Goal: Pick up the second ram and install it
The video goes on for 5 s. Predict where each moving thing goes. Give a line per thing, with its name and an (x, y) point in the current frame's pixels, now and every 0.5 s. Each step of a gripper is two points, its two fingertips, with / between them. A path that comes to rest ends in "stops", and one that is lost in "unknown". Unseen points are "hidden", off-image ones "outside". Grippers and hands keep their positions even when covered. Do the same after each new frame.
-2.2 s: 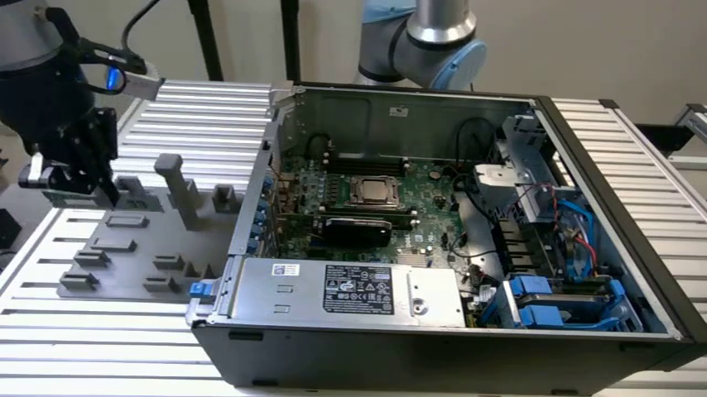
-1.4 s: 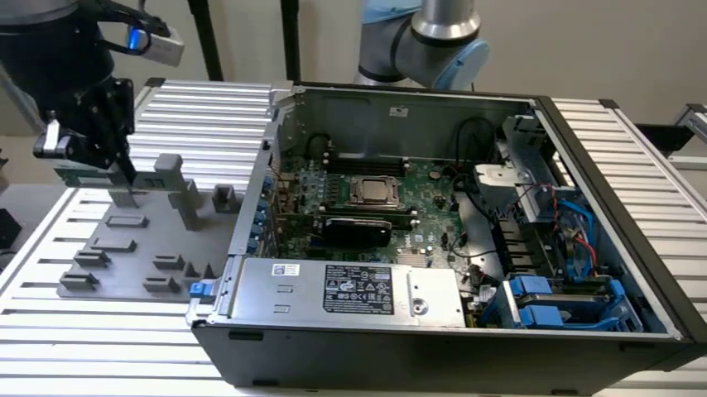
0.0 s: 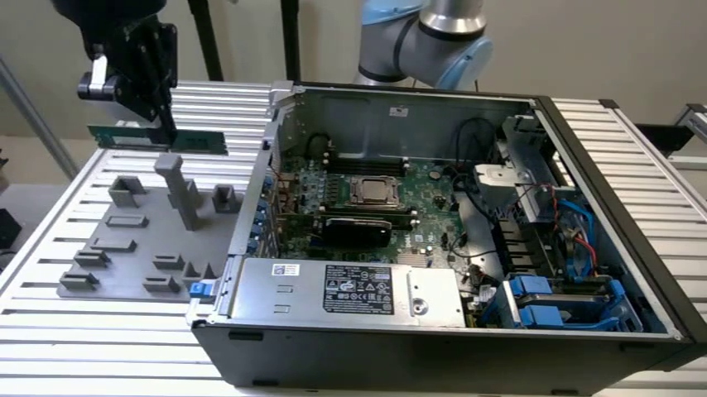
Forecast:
green RAM stick: (158, 139) (175, 136) (198, 134) (224, 133) (247, 135) (271, 136) (294, 138) (317, 139) (337, 141) (355, 142) (365, 141)
gripper: (167, 141)/(167, 141) (187, 136)/(187, 136) (210, 136)/(210, 136) (234, 136)/(234, 136) (257, 135)/(257, 135) (280, 136)/(280, 136) (303, 139)/(303, 139) (325, 141)/(325, 141) (345, 143)/(345, 143) (363, 144)/(363, 144) (372, 142)/(372, 142)

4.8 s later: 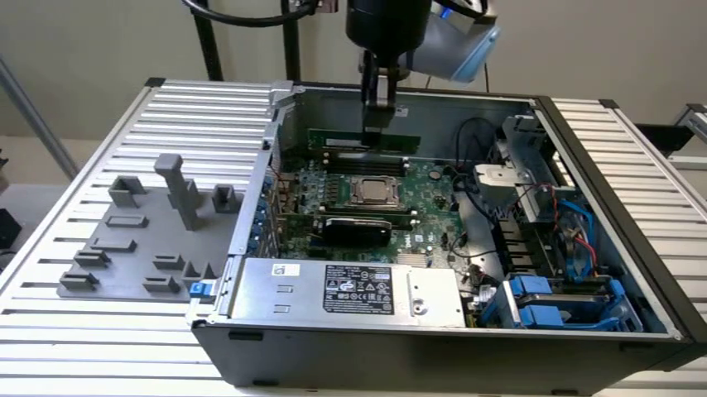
green RAM stick: (363, 142) (368, 139) (371, 137) (371, 141) (372, 145) (373, 149) (374, 149) (374, 149) (374, 151) (373, 154) (373, 160)
gripper: (370, 143)/(370, 143) (374, 140)/(374, 140) (376, 138)/(376, 138) (378, 141)/(378, 141) (378, 146)/(378, 146) (379, 151)/(379, 151) (379, 151)/(379, 151) (379, 151)/(379, 151) (379, 151)/(379, 151) (379, 155)/(379, 155) (379, 160)/(379, 160)

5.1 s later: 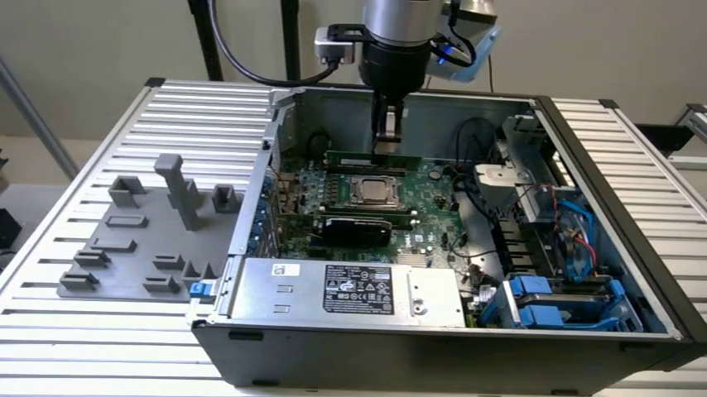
green RAM stick: (373, 161) (373, 166) (372, 171) (372, 177) (371, 182) (371, 186) (370, 191) (370, 196) (369, 201) stops
gripper: (379, 161)/(379, 161) (378, 166)/(378, 166) (377, 171)/(377, 171) (377, 176)/(377, 176) (376, 181)/(376, 181) (376, 186)/(376, 186) (375, 191)/(375, 191) (375, 196)/(375, 196) (374, 201)/(374, 201) stops

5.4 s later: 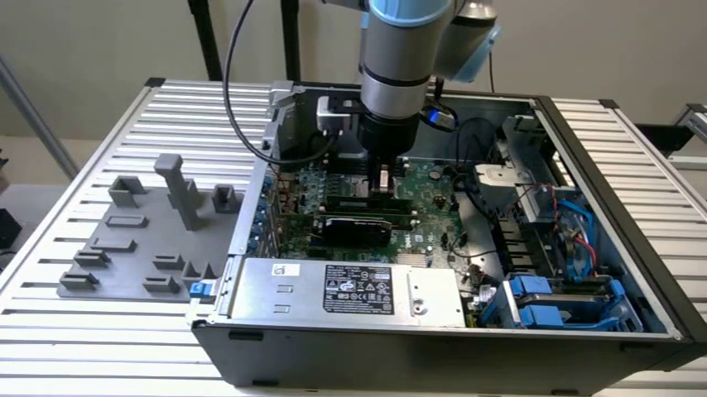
gripper: (374, 204)/(374, 204) (374, 205)/(374, 205) (374, 205)/(374, 205) (374, 205)/(374, 205) (374, 206)/(374, 206) (374, 206)/(374, 206) (374, 206)/(374, 206) (374, 206)/(374, 206) (374, 206)/(374, 206) (374, 207)/(374, 207) (374, 183)/(375, 222)

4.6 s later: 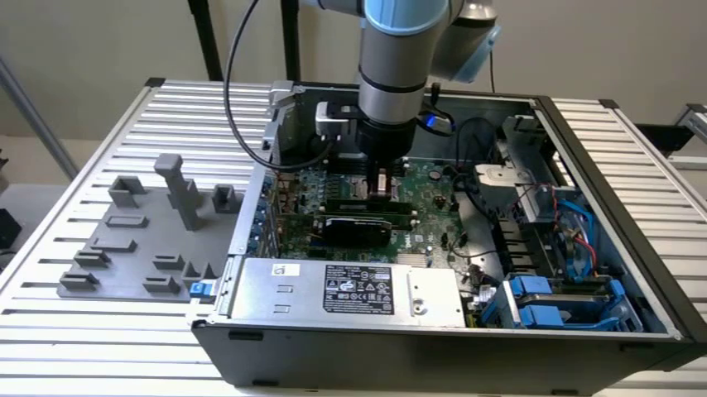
gripper: (373, 207)/(373, 207) (374, 182)/(375, 223) (375, 176)/(376, 216) (375, 195)/(375, 197) (375, 196)/(375, 196) (375, 196)/(375, 196) (375, 196)/(375, 196) (374, 198)/(374, 198) stops

